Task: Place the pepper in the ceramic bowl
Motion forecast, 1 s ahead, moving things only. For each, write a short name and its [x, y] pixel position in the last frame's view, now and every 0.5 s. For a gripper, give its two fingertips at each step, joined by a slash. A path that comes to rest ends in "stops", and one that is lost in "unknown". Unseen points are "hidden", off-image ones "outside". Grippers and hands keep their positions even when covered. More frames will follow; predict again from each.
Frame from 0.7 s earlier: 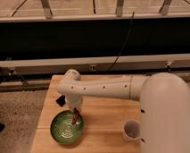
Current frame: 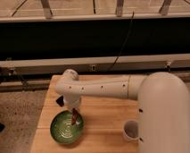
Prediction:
dark red pepper: [75, 117] [76, 117] [69, 128]
robot's right gripper: [81, 111]/[67, 111] [83, 110]/[64, 111] [83, 110]/[62, 111]

